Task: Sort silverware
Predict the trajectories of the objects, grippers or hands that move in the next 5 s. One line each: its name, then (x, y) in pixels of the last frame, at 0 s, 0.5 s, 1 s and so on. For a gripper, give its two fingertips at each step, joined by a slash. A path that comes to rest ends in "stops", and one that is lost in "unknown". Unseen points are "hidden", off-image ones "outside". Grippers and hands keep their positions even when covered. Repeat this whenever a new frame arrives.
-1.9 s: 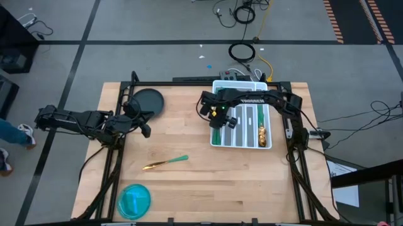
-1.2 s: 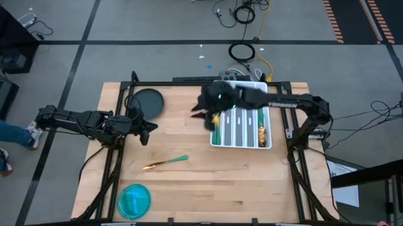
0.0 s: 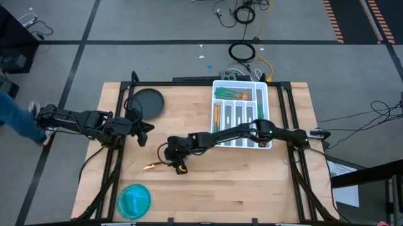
gold knife with green handle: (166, 162) (166, 162) (169, 159) (172, 156) (179, 149) (189, 139) (204, 126) (221, 111) (224, 107) (219, 115) (217, 121)
robot's left gripper: (154, 126)/(155, 127) (153, 126)/(154, 127) (153, 126)/(154, 127) (153, 126)/(154, 127) (153, 126)/(154, 127) (153, 124)/(154, 125) (153, 124)/(154, 124) (152, 120)/(153, 121) (152, 118)/(152, 118) stops
robot's right gripper: (167, 165)/(165, 158) (170, 165)/(169, 159) (174, 163)/(174, 162) (176, 157)/(176, 157) (181, 150)/(181, 150) (191, 137)/(191, 137) (204, 130)/(204, 130) (227, 108)/(227, 108) (226, 107)/(226, 107) (219, 116)/(219, 116) (217, 123)/(217, 123)

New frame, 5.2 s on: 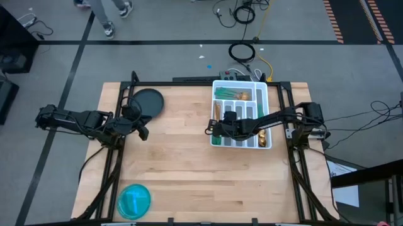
robot's left gripper: (151, 117)/(152, 118) (151, 116)/(152, 117) (151, 116)/(152, 117) (158, 116)/(159, 117) (119, 79)/(119, 80) (103, 80)/(103, 81) (132, 101)/(132, 102) (146, 115)/(146, 116) (156, 124)/(156, 125) (155, 139)/(154, 140) (156, 145)/(156, 146)
robot's right gripper: (217, 122)/(217, 122) (218, 122)/(218, 123) (216, 122)/(219, 123) (213, 128)/(214, 125) (279, 109)/(278, 105) (285, 113)/(284, 109) (265, 125)/(265, 122) (258, 136)/(257, 132) (256, 137)/(256, 134) stops

